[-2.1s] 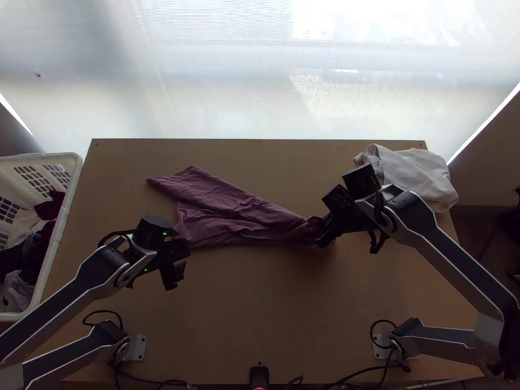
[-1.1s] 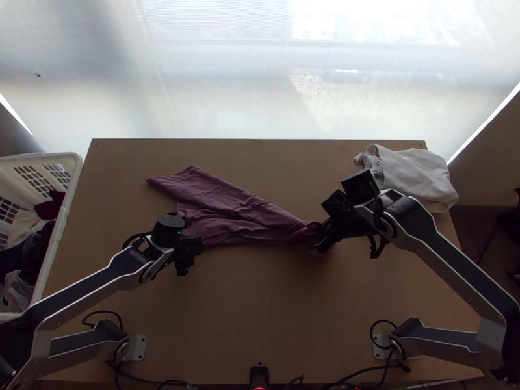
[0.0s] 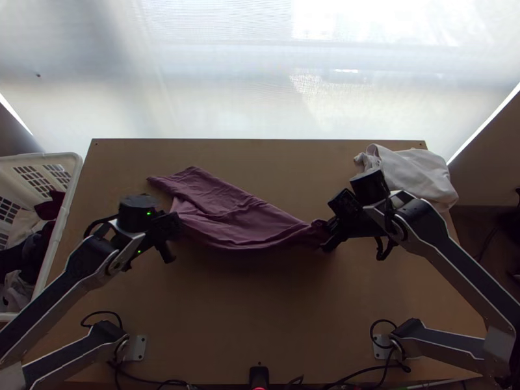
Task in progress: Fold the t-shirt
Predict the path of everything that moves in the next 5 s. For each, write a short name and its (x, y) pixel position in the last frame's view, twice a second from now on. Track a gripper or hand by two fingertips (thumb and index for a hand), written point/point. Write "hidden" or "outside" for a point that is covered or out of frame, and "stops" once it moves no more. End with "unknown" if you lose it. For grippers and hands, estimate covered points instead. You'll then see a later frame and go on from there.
purple t-shirt: (234, 214) (234, 219) (211, 242) (221, 254) (232, 266) (235, 264) (234, 252) (233, 241) (241, 247) (251, 256) (247, 246)
robot's left gripper: (176, 219)/(176, 219) (124, 194)/(124, 194) (86, 205)/(86, 205) (70, 219)/(70, 219) (96, 218)/(96, 218) (63, 187)/(63, 187) (32, 129)/(32, 129) (97, 148)/(97, 148) (114, 180)/(114, 180) (163, 195)/(163, 195) (170, 169)/(170, 169)
robot's right gripper: (320, 229)/(321, 229) (325, 208)/(325, 208) (359, 212)/(359, 212) (382, 239)/(382, 239) (350, 269)/(350, 269) (349, 246)/(349, 246) (344, 218)/(344, 217) (324, 213)/(324, 213) (328, 223)/(328, 223) (310, 213)/(310, 213) (296, 189)/(296, 189)

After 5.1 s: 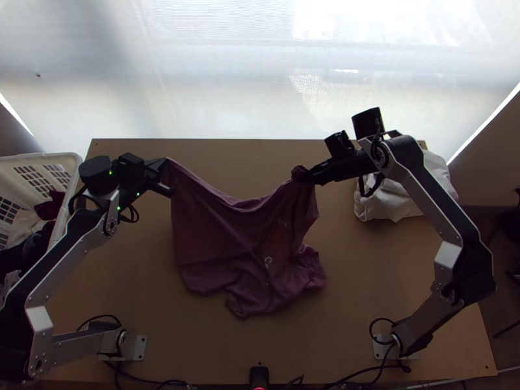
purple t-shirt: (245, 243) (245, 210) stops
robot's left gripper: (168, 159)/(168, 159) (170, 134)/(170, 134) (186, 133)/(186, 133) (176, 123)/(196, 134) (166, 130)/(188, 151) (169, 204)/(179, 230) (179, 237)/(181, 260) (182, 233)/(183, 254) (180, 219)/(180, 240) (185, 217)/(184, 237) (188, 224)/(187, 227)
robot's right gripper: (296, 180)/(296, 180) (308, 143)/(308, 143) (310, 143)/(310, 143) (300, 149)/(314, 145) (298, 172)/(318, 162) (302, 251)/(317, 226) (303, 280)/(313, 250) (294, 289)/(302, 260) (289, 291)/(296, 262) (284, 283)/(291, 258) (289, 263)/(292, 253)

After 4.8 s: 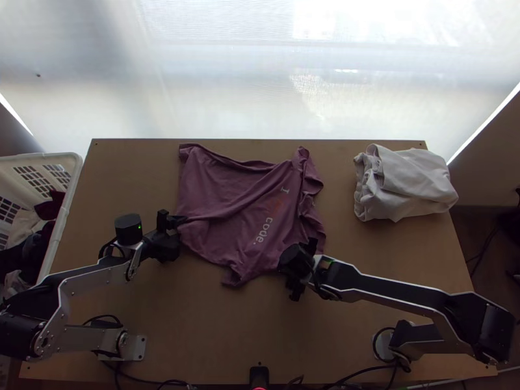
purple t-shirt: (249, 212) (248, 212) (244, 219) (237, 239) (230, 259) (240, 220) (245, 199) (246, 186) (253, 188) stops
hand on the left: outside outside outside outside outside outside outside (159, 388)/(172, 372) (157, 388)/(166, 363) outside outside
robot's left gripper: (188, 218)/(187, 235) (182, 220)/(182, 220) (160, 227)/(160, 227) (147, 252)/(147, 252) (111, 220)/(111, 220) (127, 165)/(127, 165) (148, 147)/(148, 147) (161, 133)/(161, 133) (157, 121)/(173, 139) (149, 123)/(167, 145) (174, 183)/(183, 209)
robot's right gripper: (287, 272)/(294, 251) (292, 255)/(292, 254) (308, 260)/(308, 259) (330, 287)/(330, 287) (355, 269)/(355, 268) (336, 192)/(337, 191) (324, 165)/(324, 164) (324, 147)/(325, 146) (315, 148)/(333, 135) (314, 154)/(338, 139) (292, 229)/(309, 205)

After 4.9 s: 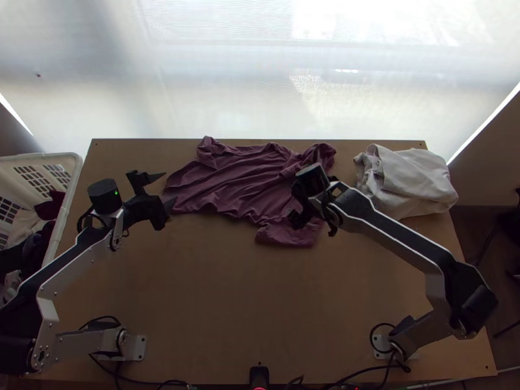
purple t-shirt: (255, 189) (255, 189) (255, 189) (255, 189) (258, 188) (265, 202) (248, 232) (235, 255) (229, 265) (228, 260) (234, 233)
robot's left gripper: (169, 174)/(179, 199) (182, 199)/(187, 225) (180, 193)/(183, 217) (180, 187)/(182, 207) (177, 192)/(177, 192) (182, 220)/(182, 220) (154, 235)/(154, 235) (104, 222)/(104, 222) (73, 245)/(73, 245) (112, 204)/(112, 204) (141, 165)/(141, 165)
robot's right gripper: (293, 212)/(312, 189) (295, 258)/(309, 232) (297, 258)/(310, 233) (300, 240)/(311, 219) (307, 231)/(307, 230) (296, 254)/(297, 253) (317, 281)/(317, 280) (346, 251)/(346, 250) (371, 246)/(372, 245) (345, 220)/(345, 219) (323, 177)/(323, 177)

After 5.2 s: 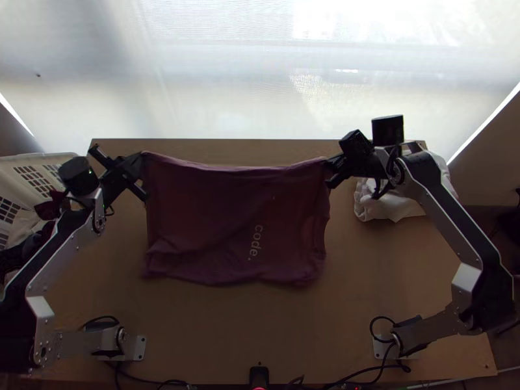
purple t-shirt: (236, 222) (234, 216) (231, 210) (230, 214) (230, 218) (230, 221) stops
robot's left gripper: (144, 154)/(144, 154) (161, 148)/(161, 148) (151, 147)/(151, 147) (155, 165)/(155, 165) (157, 177)/(157, 177) (147, 175)/(147, 175) (155, 205)/(156, 208) (135, 185)/(149, 208) (120, 190)/(133, 216) (150, 231)/(158, 259) (165, 245)/(169, 271)
robot's right gripper: (322, 164)/(323, 164) (307, 160)/(308, 159) (302, 161)/(302, 161) (301, 177)/(301, 177) (302, 201)/(302, 201) (314, 203)/(315, 202) (310, 207)/(311, 206) (302, 221)/(320, 205) (304, 235)/(322, 215) (302, 260)/(317, 234) (296, 261)/(309, 235)

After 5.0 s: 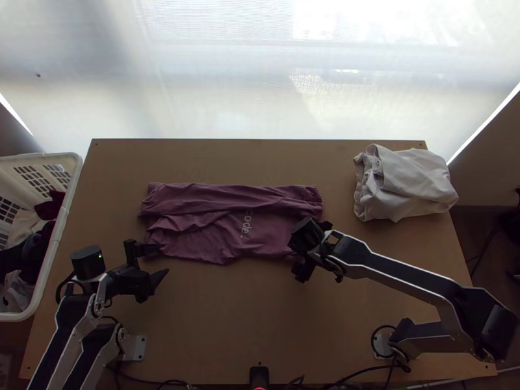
purple t-shirt: (231, 223) (231, 223) (231, 223) (231, 223) (231, 225) (231, 230) (232, 233) (237, 230) (240, 228) (235, 228) (233, 228)
robot's left gripper: (165, 245)/(169, 271) (157, 230)/(161, 255) (156, 228)/(160, 252) (157, 235)/(158, 243) (155, 239)/(155, 239) (147, 251)/(147, 251) (146, 233)/(146, 233) (154, 224)/(154, 224) (154, 209)/(157, 222) (125, 190)/(135, 216) (90, 176)/(108, 201)
robot's right gripper: (296, 261)/(309, 235) (291, 265)/(302, 238) (285, 269)/(295, 241) (286, 256)/(291, 243) (289, 253)/(290, 252) (300, 272)/(300, 272) (302, 246)/(302, 246) (299, 225)/(299, 225) (296, 226)/(300, 217) (302, 227)/(314, 209) (313, 220)/(328, 200)

